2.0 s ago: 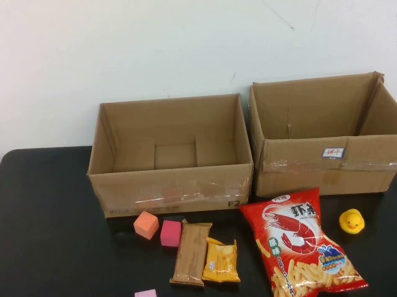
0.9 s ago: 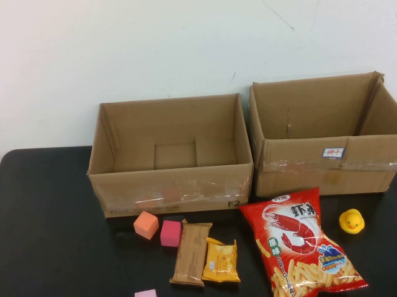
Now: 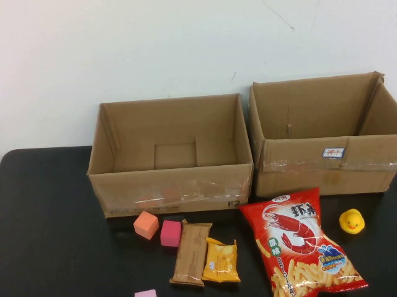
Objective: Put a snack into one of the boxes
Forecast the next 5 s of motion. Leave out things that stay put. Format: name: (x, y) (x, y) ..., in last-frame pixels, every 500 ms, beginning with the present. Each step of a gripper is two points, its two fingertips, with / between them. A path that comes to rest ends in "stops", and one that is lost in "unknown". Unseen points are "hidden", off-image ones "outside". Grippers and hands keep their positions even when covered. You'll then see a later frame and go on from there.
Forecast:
robot's left gripper: outside outside outside outside (58, 271)/(58, 271) (160, 252)/(160, 252) (178, 254)/(206, 266) (179, 246)/(205, 256) (180, 248)/(206, 256) (180, 256)/(206, 262) (181, 263)/(201, 266)

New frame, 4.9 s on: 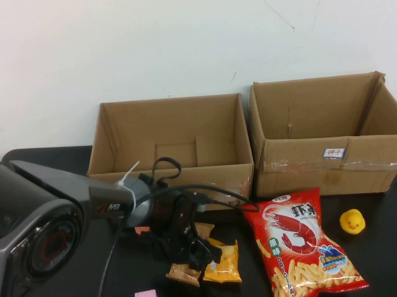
brown snack bar: (191, 253) (189, 249) (247, 132) (297, 53) hidden hidden hidden hidden hidden hidden hidden
robot's left gripper: (182, 261)/(202, 264) (185, 253)/(191, 254) (219, 182)/(225, 183) (293, 75)/(302, 75) (275, 91)/(283, 94) (220, 42)/(221, 43) (177, 174)/(178, 174) (189, 259)/(189, 259) (200, 243)/(230, 250) (222, 254)/(251, 263) (227, 266)/(239, 270)

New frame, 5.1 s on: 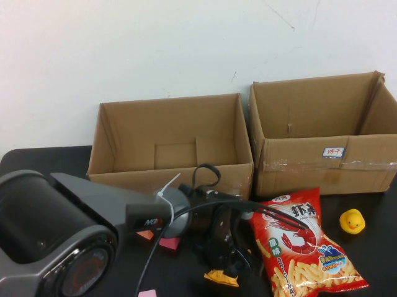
small yellow snack packet: (227, 263) (239, 227) (294, 78) hidden hidden hidden hidden hidden hidden hidden hidden
robot's left gripper: (226, 267)/(238, 271) (230, 247)/(241, 251) (308, 56)/(321, 58) (300, 90)/(335, 108) (279, 101)/(280, 101) outside outside (104, 184)/(104, 185) (71, 232)/(71, 233) (62, 222)/(62, 222) (56, 218)/(56, 218)
robot's right gripper: outside outside outside outside outside outside outside (391, 237)/outside (330, 231)/(352, 217) (322, 222)/(342, 209) (307, 237)/(324, 227)

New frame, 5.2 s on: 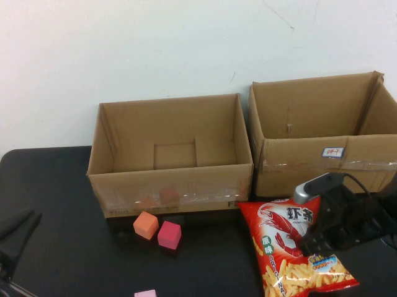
red shrimp cracker bag: (294, 247) (276, 227) (257, 207) (239, 187) (214, 147) (202, 132) (202, 136) stops
robot's left gripper: (55, 219)/(55, 219) (51, 219)/(51, 219) (51, 219)/(51, 219) (51, 219)/(51, 219) (51, 219)/(51, 219) (50, 219)/(50, 219) (50, 219)/(50, 219) (53, 220)/(53, 220) (69, 221)/(69, 221) (70, 221)/(70, 221) (77, 237)/(77, 237)
robot's right gripper: (311, 233)/(317, 229) (304, 233)/(305, 233) (288, 243)/(288, 243) (268, 144)/(268, 143) (213, 56)/(214, 55) (208, 61)/(232, 46) (182, 54)/(183, 53) (288, 184)/(288, 184) (337, 195)/(337, 195) outside outside

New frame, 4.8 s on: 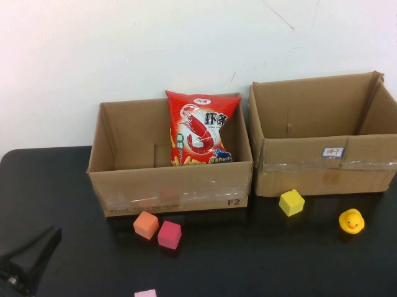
robot's left gripper: (73, 234)/(73, 234) (80, 235)/(80, 235) (74, 231)/(74, 231) outside outside outside outside outside stops

